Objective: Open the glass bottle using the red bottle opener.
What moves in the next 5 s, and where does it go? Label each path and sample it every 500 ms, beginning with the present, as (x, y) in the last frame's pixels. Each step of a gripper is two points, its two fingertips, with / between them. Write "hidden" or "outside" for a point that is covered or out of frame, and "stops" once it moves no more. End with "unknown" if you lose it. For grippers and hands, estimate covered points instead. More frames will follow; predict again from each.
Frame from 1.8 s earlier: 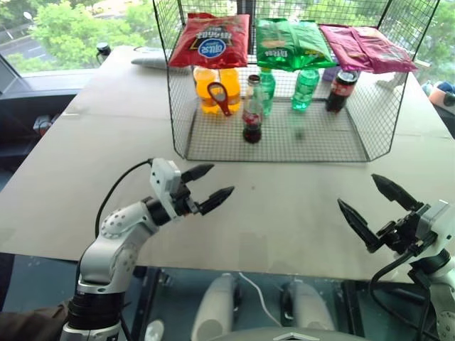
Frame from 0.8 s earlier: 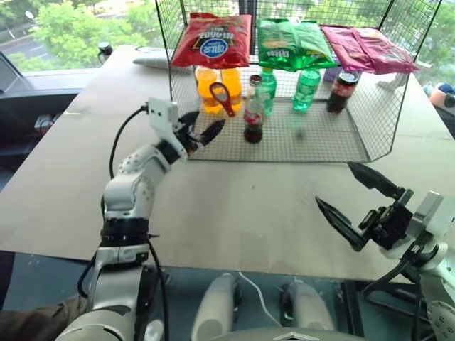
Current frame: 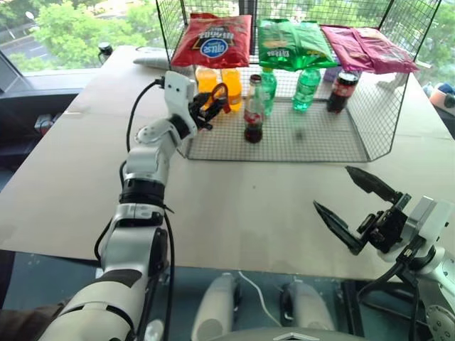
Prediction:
red bottle opener: (222, 97) (224, 95) (235, 123) (246, 151) (251, 165) (251, 167) (252, 168) (269, 161) (294, 148) stops
left gripper: (212, 93)/(225, 99) (220, 95)/(224, 97) (231, 121)/(235, 125) (241, 147)/(245, 152) (246, 159)/(250, 166) (246, 159)/(249, 169) (245, 159)/(248, 173) (239, 136)/(249, 155) (225, 107)/(248, 121) (236, 96)/(260, 110) (247, 93)/(270, 107)
right gripper: (314, 201)/(346, 166) (315, 193)/(348, 163) (289, 190)/(313, 163) (263, 187)/(278, 162) (250, 187)/(261, 165) (250, 188)/(259, 172) (250, 188)/(256, 180) (268, 179)/(274, 173) (294, 163)/(300, 158) stops

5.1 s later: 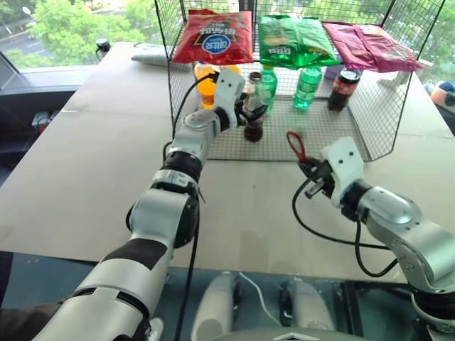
red bottle opener: (298, 148) (300, 147) (305, 144) (323, 135) (312, 140) (307, 145) (310, 148) (299, 151) (291, 151) (288, 149) (288, 148)
glass cola bottle: (254, 110) (260, 117) (269, 129) (272, 166) (275, 176) (276, 177) (275, 175) (276, 176) (274, 175) stops
red bottle cap: (255, 76) (260, 82) (267, 93) (275, 134) (282, 147) (283, 149) (282, 146) (284, 148) (280, 147) (277, 145) (277, 145)
left gripper: (247, 94)/(268, 106) (255, 100)/(275, 115) (269, 114)/(284, 131) (275, 149)/(287, 170) (279, 156)/(289, 182) (281, 150)/(291, 182) (280, 153)/(289, 175) (284, 154)/(291, 177) (284, 151)/(293, 174) (283, 148)/(293, 170) (284, 148)/(294, 170)
right gripper: (299, 163)/(304, 158) (300, 163)/(306, 157) (304, 160)/(311, 154) (321, 149)/(329, 144) (315, 149)/(321, 143) (310, 154)/(316, 147) (313, 156)/(318, 149) (306, 158)/(311, 151) (298, 160)/(304, 152) (296, 155)/(302, 147) (298, 153)/(304, 145)

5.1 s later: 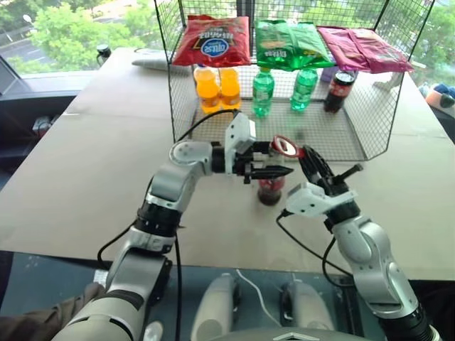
red bottle opener: (289, 148) (293, 148) (292, 147) (286, 148) (287, 149) (290, 148) (298, 150) (298, 151) (298, 151) (291, 154) (286, 153)
left gripper: (284, 148)/(294, 170) (286, 151)/(296, 173) (285, 151)/(293, 173) (280, 152)/(289, 174) stops
right gripper: (299, 153)/(304, 145) (304, 149)/(310, 143) (300, 153)/(306, 146) (294, 155)/(301, 148) (296, 155)/(303, 148) (301, 151)/(306, 144) (307, 159)/(313, 153) (306, 159)/(312, 152) (304, 159)/(311, 152) (297, 162)/(304, 154) (291, 161)/(297, 153)

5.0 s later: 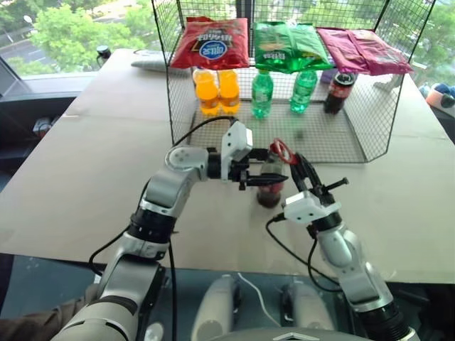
red bottle opener: (286, 153) (289, 150) (296, 149) (290, 149) (285, 147) (294, 151) (303, 149) (299, 144) (334, 133) (321, 174) (312, 193)
glass cola bottle: (271, 178) (272, 177) (275, 178) (275, 176) (273, 176) (277, 178) (281, 178) (282, 178) (281, 177) (278, 177) (276, 179)
red bottle cap: (276, 148) (279, 147) (284, 148) (281, 146) (277, 145) (285, 148) (293, 148) (294, 145) hidden (292, 171) (291, 172)
left gripper: (280, 155)/(289, 178) (282, 154)/(291, 177) (286, 154)/(295, 177) (285, 153)/(294, 175) (282, 152)/(292, 174) (288, 155)/(298, 177) (293, 156)/(303, 178) (294, 154)/(304, 177) (293, 153)/(303, 176) (288, 154)/(299, 177) (284, 156)/(296, 178)
right gripper: (291, 161)/(297, 153) (299, 154)/(304, 146) (307, 149)/(312, 142) (298, 155)/(304, 147) (294, 152)/(300, 144) (305, 153)/(310, 146) (316, 149)/(320, 141) (312, 147)/(315, 139) (333, 146)/(341, 140) (317, 192)/(318, 186) (310, 202)/(325, 193)

